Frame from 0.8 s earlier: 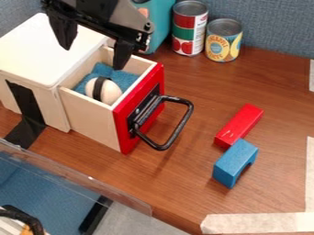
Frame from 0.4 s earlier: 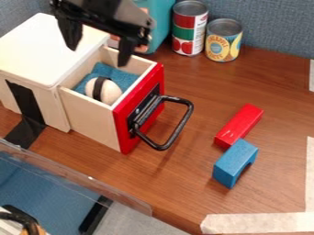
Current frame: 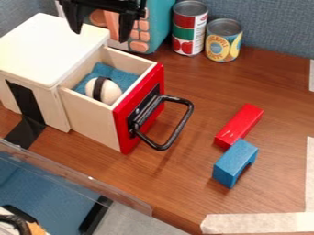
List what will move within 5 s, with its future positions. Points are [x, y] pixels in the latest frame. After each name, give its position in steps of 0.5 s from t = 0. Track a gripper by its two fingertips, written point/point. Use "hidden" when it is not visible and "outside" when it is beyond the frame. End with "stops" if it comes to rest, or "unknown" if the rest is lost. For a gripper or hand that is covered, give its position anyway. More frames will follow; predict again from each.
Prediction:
white toy sushi with black band: [104, 91] [104, 91] [104, 91] [104, 91] [104, 91] [104, 91] [104, 93] [118, 78] [140, 52] [188, 57] [220, 72]
black robot gripper: [78, 33]/[123, 42] [82, 58]/[125, 60] [83, 78]/[125, 78] [83, 76]/[125, 74] [81, 79]/[122, 77] [82, 87]/[122, 86] [93, 90]/[114, 89] [111, 73]/[122, 73] [134, 46]/[143, 46] [182, 50]/[191, 50] [215, 65]/[224, 66]

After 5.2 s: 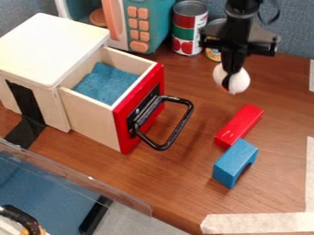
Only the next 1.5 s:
white toy sushi with black band: [231, 78] [225, 77] [223, 79] [224, 83]
black robot gripper: [227, 72]/[235, 73] [219, 71]/[233, 73] [205, 68]/[236, 73] [182, 53]/[225, 62]

